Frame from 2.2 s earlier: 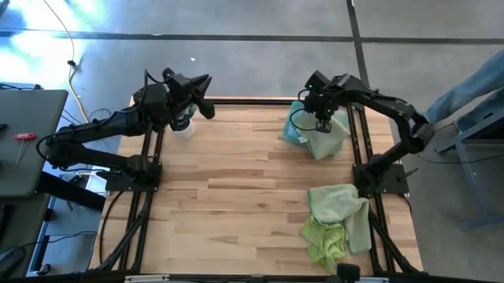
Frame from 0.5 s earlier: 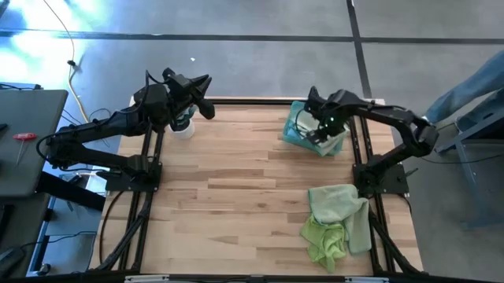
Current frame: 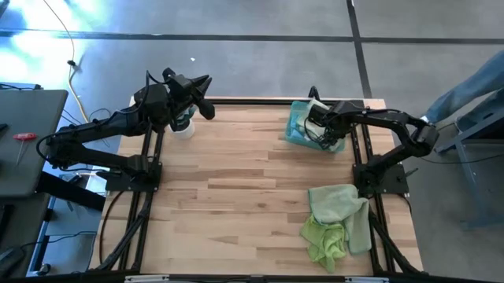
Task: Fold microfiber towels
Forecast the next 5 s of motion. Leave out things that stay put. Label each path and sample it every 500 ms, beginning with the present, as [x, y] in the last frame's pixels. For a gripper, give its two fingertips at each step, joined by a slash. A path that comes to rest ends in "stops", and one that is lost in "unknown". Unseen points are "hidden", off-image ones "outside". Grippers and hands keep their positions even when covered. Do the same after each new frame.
pale green towel with tag: [343, 213] [343, 213] [343, 213] [343, 213] [343, 213] [343, 213] [343, 213] [343, 213] [323, 205] [286, 184] [265, 172]
lime green towel: [324, 242] [324, 242] [324, 242] [324, 242] [324, 242] [324, 242] [324, 242] [324, 242] [317, 242] [313, 240] [312, 240]
robot's left gripper: [210, 76]/[212, 77] [211, 77]/[213, 79] [227, 108]/[228, 111] [233, 128]/[236, 138] [233, 153]/[234, 163] [231, 161]/[232, 171] [230, 162]/[231, 171] [230, 161]/[231, 171] [230, 161]/[231, 171] [229, 168]/[229, 179] [243, 161]/[245, 174]
robot's right gripper: [335, 140]/[342, 135] [325, 129]/[333, 125] [319, 170]/[328, 167] [310, 192]/[319, 188] [308, 194]/[316, 190] [307, 193]/[315, 188] [313, 191]/[321, 186] [315, 191]/[315, 190] [298, 188]/[298, 188] [270, 158]/[270, 158] [264, 146]/[264, 146]

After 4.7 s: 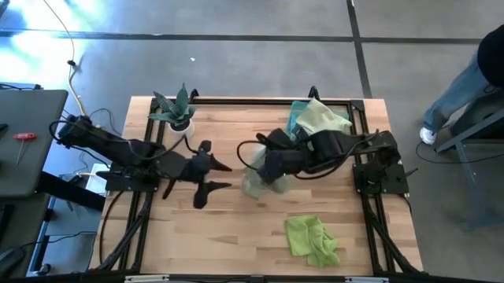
pale green towel with tag: [266, 173] [264, 172] [262, 170] [262, 170] [260, 171] [255, 175] [251, 165] [244, 155] [235, 151] stops
robot's left gripper: [232, 170]/[232, 183] [246, 153]/[249, 165] [252, 152]/[255, 164] [253, 163]/[253, 165] [252, 161]/[252, 161] [248, 164]/[248, 164] [243, 143]/[243, 143] [233, 131]/[233, 131] [231, 129]/[231, 129] [226, 129]/[226, 129] [225, 129]/[225, 129]
robot's right gripper: [268, 150]/[268, 150] [263, 145]/[263, 145] [258, 142]/[258, 142] [259, 142]/[259, 142] [259, 144]/[259, 144] [267, 170]/[272, 159] [263, 179]/[270, 170] [255, 193]/[258, 183] [245, 183]/[250, 175] [246, 183]/[250, 175] [249, 176]/[255, 169]

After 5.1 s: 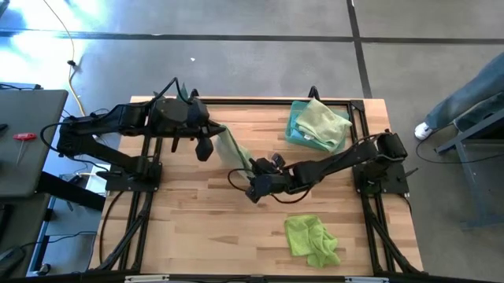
pale green towel with tag: [235, 153] [235, 154] [235, 161] [240, 181] [244, 183] [249, 172] [250, 153] [253, 142] [252, 164] [247, 188] [249, 199]
robot's left gripper: [225, 129]/[225, 129] [225, 130]/[225, 130] [219, 140]/[219, 140] [211, 174]/[211, 174] [216, 159]/[216, 159] [217, 145]/[217, 145] [218, 121]/[218, 121] [214, 108]/[214, 108] [215, 159]/[215, 159] [210, 200]/[210, 200] [212, 211]/[212, 211]
robot's right gripper: [248, 177]/[253, 170] [249, 173]/[253, 169] [250, 176]/[250, 176] [263, 170]/[263, 170] [278, 166]/[278, 166] [290, 167]/[290, 167] [292, 138]/[292, 138] [284, 128]/[284, 128] [284, 170]/[284, 170] [277, 224]/[277, 224] [277, 244]/[277, 244]

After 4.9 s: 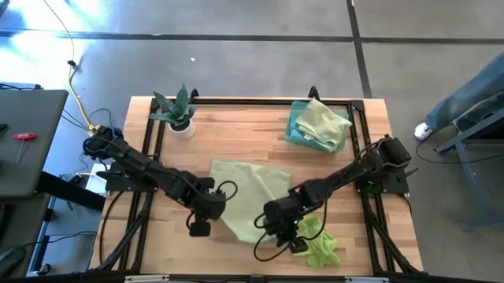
pale green towel with tag: [250, 200] [248, 196] [247, 193] [247, 189] [247, 186] stops
robot's left gripper: [211, 213]/[211, 213] [216, 193]/[216, 193] [223, 174]/[223, 174] [222, 170]/[222, 170] [219, 163]/[219, 163] [219, 160]/[219, 160] [213, 155]/[215, 161] [205, 163]/[208, 169] [200, 181]/[205, 184] [198, 195]/[204, 196] [204, 197]/[210, 197]
robot's right gripper: [278, 247]/[278, 247] [274, 217]/[274, 217] [277, 195]/[277, 195] [279, 180]/[279, 180] [281, 177]/[281, 177] [278, 172]/[278, 172] [281, 173]/[280, 166] [287, 181]/[288, 174] [281, 203]/[285, 197] [283, 211]/[286, 205] [283, 211]/[286, 204]

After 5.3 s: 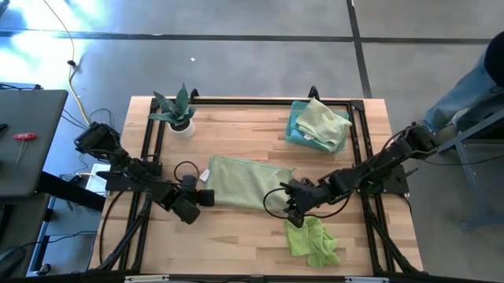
pale green towel with tag: [247, 185] [250, 186] [253, 185] [254, 185] [255, 185] [255, 185] [255, 185] [255, 185] [251, 176] [254, 164] [249, 166]
robot's left gripper: [207, 196]/[209, 196] [217, 194]/[217, 194] [225, 180]/[225, 180] [226, 179]/[226, 179] [227, 177]/[227, 177] [227, 175]/[227, 175] [226, 173]/[226, 173] [228, 173]/[228, 173] [228, 162]/[228, 162] [227, 146]/[227, 146] [218, 153]/[218, 153]
robot's right gripper: [284, 211]/[287, 204] [285, 211]/[287, 204] [282, 209]/[284, 202] [273, 207]/[275, 200] [274, 216]/[275, 207] [276, 212]/[277, 204] [276, 209]/[277, 204] [276, 207]/[276, 207] [283, 192]/[283, 192] [285, 172]/[285, 172] [281, 174]/[281, 174]

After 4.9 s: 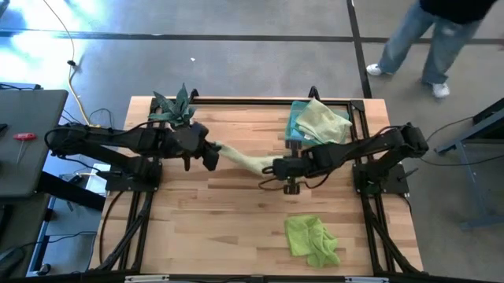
pale green towel with tag: [250, 161] [247, 186] [250, 197] [251, 203] [252, 203] [252, 204] [252, 204] [252, 204] [251, 204] [243, 204] [245, 204]
robot's left gripper: [222, 147]/[222, 147] [215, 178]/[215, 178] [213, 201]/[215, 202] [205, 213]/[209, 217] [222, 197]/[225, 203] [227, 194]/[228, 199] [226, 197]/[227, 203] [228, 199]/[229, 205] [226, 200]/[227, 206] [220, 197]/[220, 201] [208, 200]/[208, 201]
robot's right gripper: [280, 166]/[280, 166] [275, 199]/[275, 199] [280, 217]/[280, 216] [284, 225]/[285, 217] [298, 217]/[301, 210] [291, 202]/[298, 201] [286, 201]/[294, 202] [284, 201]/[288, 202] [284, 200]/[284, 200] [261, 192]/[261, 192] [265, 200]/[265, 200]

